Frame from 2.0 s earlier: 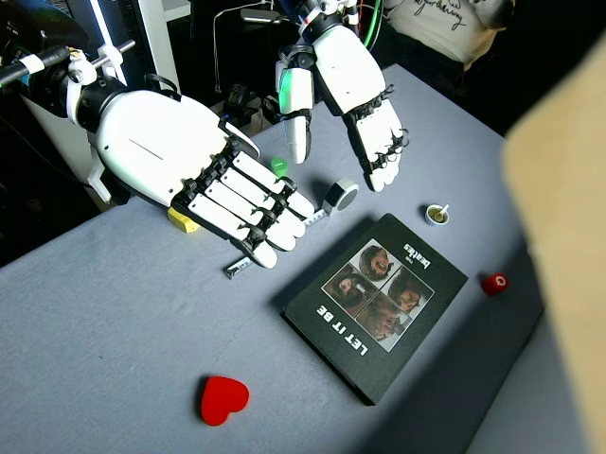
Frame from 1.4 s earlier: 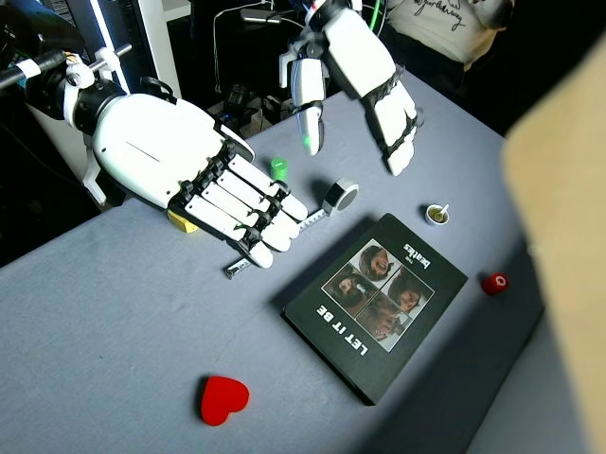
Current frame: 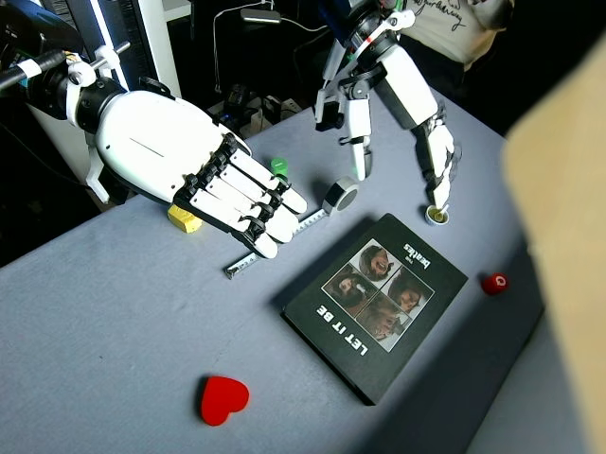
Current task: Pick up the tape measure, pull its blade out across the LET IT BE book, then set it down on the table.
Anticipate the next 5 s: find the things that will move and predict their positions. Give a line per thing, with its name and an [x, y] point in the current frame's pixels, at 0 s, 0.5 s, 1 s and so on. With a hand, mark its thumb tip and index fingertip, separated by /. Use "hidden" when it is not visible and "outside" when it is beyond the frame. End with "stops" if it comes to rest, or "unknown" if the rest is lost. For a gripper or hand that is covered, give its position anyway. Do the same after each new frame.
left robot hand: [246, 177]/[302, 207] [246, 177]/[301, 206] [246, 177]/[301, 206] [247, 176]/[302, 205] [247, 175]/[302, 204] [248, 174]/[303, 202] [248, 173]/[304, 201] [248, 173]/[303, 201] [248, 173]/[303, 201] [249, 173]/[304, 200] [263, 169]/[316, 191]
right robot hand: [362, 178]/[438, 205] [322, 164]/[367, 213] [301, 159]/[336, 214] [303, 163]/[342, 213] [314, 169]/[354, 216] [321, 174]/[365, 218] [320, 175]/[364, 218] [324, 175]/[363, 216] [324, 176]/[359, 214] [324, 177]/[349, 205] [332, 179]/[350, 199]

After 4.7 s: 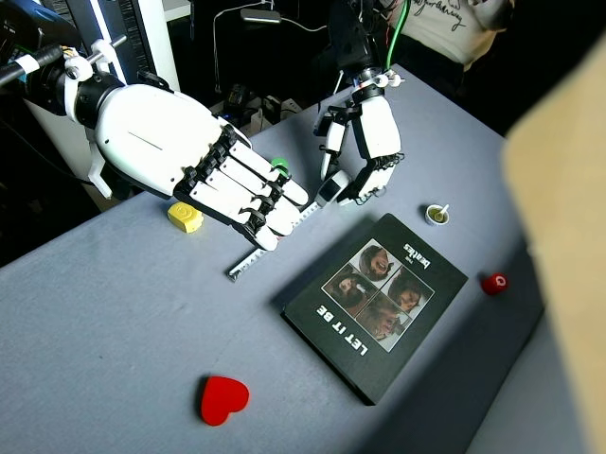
silver tape measure: [332, 187] [346, 189] [384, 197] [418, 203] [440, 203] [456, 201] stops
left robot hand: [249, 172]/[304, 200] [273, 167]/[324, 186] [309, 177]/[347, 190] [337, 208]/[365, 218] [357, 243]/[379, 249] [378, 262]/[396, 263] [390, 266]/[406, 265] stops
right robot hand: [325, 178]/[343, 199] [337, 179]/[356, 199] [376, 185]/[395, 208] [409, 192]/[429, 215] [429, 192]/[452, 215] [444, 190]/[469, 212] stops

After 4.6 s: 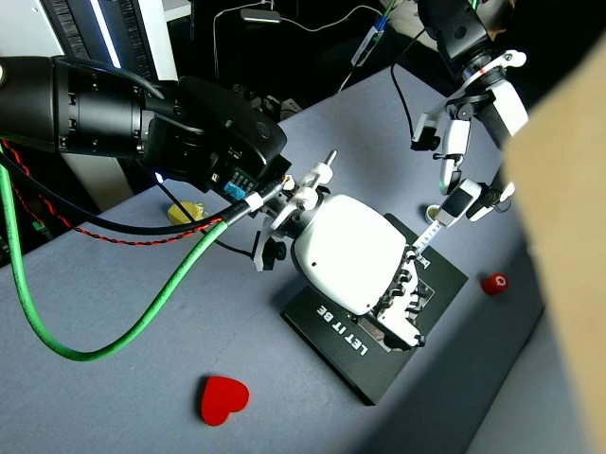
left robot hand: [393, 268]/[408, 267] [394, 268]/[407, 267] [396, 267]/[403, 266] [397, 265]/[404, 265] [385, 269]/[393, 271] [366, 281]/[376, 285] [345, 305]/[357, 310] [320, 331]/[333, 337] [303, 351]/[316, 357] [294, 363]/[307, 368] [296, 322]/[330, 349]

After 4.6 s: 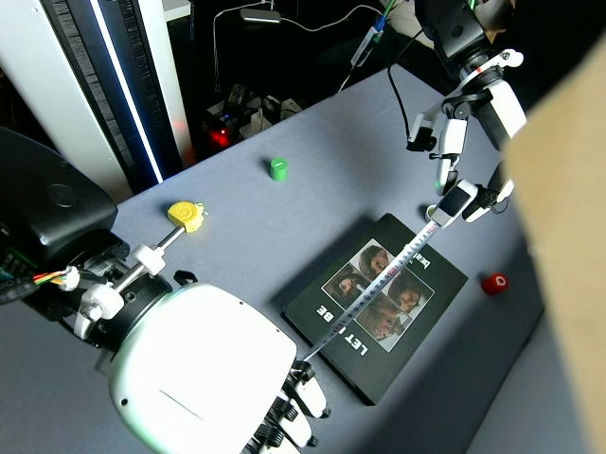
silver tape measure: [454, 202] [457, 203] [460, 205] [471, 203] [475, 201] [471, 204] stops
left robot hand: [293, 365]/[306, 370] [297, 311]/[336, 343] [302, 257]/[366, 317] [307, 189]/[391, 259] [300, 166]/[379, 230] [298, 160]/[375, 212] [296, 161]/[372, 210] [294, 163]/[371, 211] [295, 162]/[372, 210] [293, 164]/[370, 211] [290, 166]/[369, 212]
right robot hand: [441, 192]/[468, 215] [445, 192]/[471, 215] [448, 193]/[474, 216] [457, 192]/[484, 215] [463, 190]/[486, 211] [459, 193]/[482, 214] stops

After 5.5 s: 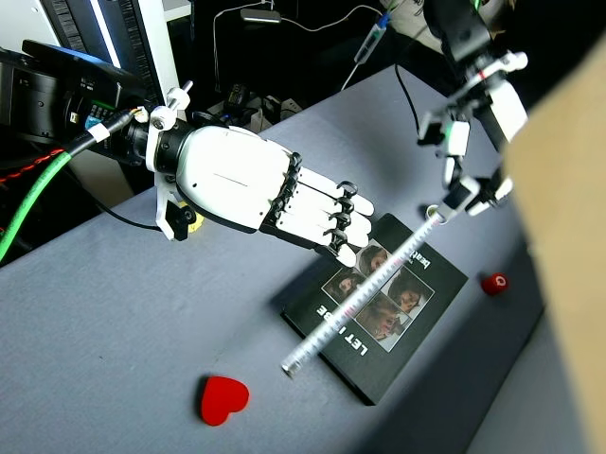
silver tape measure: [457, 199] [417, 164] [398, 162] [389, 173] [389, 182] [389, 187] [393, 199] [397, 206] stops
left robot hand: [290, 165]/[370, 210] [287, 167]/[366, 212] [285, 168]/[362, 212] [285, 168]/[362, 212] [285, 168]/[361, 213] [285, 169]/[360, 215] [287, 172]/[360, 219] [296, 182]/[364, 238] [310, 195]/[367, 257] [303, 218]/[321, 255] [294, 230]/[305, 244]
right robot hand: [448, 186]/[471, 209] [409, 152]/[429, 175] [393, 152]/[408, 174] [382, 163]/[398, 184] [382, 172]/[399, 191] [380, 177]/[399, 195] [382, 181]/[421, 207] [413, 179]/[478, 213] [429, 176]/[500, 215] [376, 187]/[415, 216] [369, 200]/[390, 197]

